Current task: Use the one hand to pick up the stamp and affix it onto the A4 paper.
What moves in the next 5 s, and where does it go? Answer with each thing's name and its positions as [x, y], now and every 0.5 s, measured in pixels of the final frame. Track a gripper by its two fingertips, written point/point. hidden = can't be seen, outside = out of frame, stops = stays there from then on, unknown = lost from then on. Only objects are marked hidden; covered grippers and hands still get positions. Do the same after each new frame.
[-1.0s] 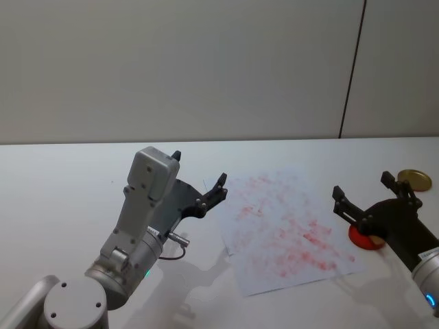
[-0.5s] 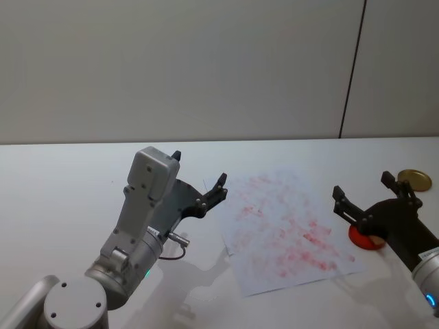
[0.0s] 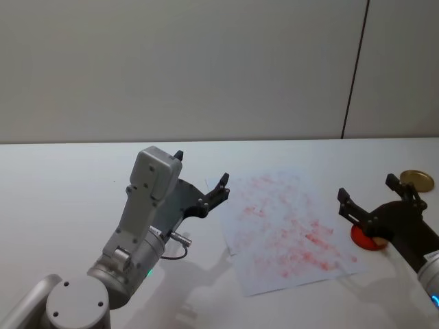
wooden stamp: [378, 229] [378, 229] [378, 229] [378, 229] [378, 229] [378, 229] [372, 220] [346, 216] [333, 226] [330, 243] [331, 250]
robot's right gripper: [335, 202]/[378, 187] [349, 218]/[390, 203] [356, 228]/[396, 215] [354, 236]/[392, 223] [355, 236]/[383, 226] [364, 231]/[375, 227] [361, 222]/[369, 219] [333, 214]/[341, 210] [321, 230]/[329, 226] [318, 249]/[326, 244] [320, 256]/[328, 252]

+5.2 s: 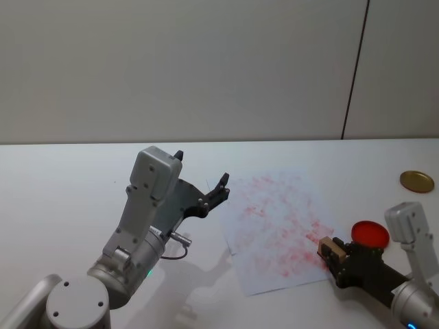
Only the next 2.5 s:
wooden stamp: [331, 252] [334, 245] [346, 223] [364, 207] [374, 217] [378, 227]
robot's right gripper: [321, 257]/[328, 252] [321, 257]/[329, 252] [334, 219]/[342, 215] [354, 209]/[362, 205] [363, 222]/[372, 219] [365, 232]/[375, 227]

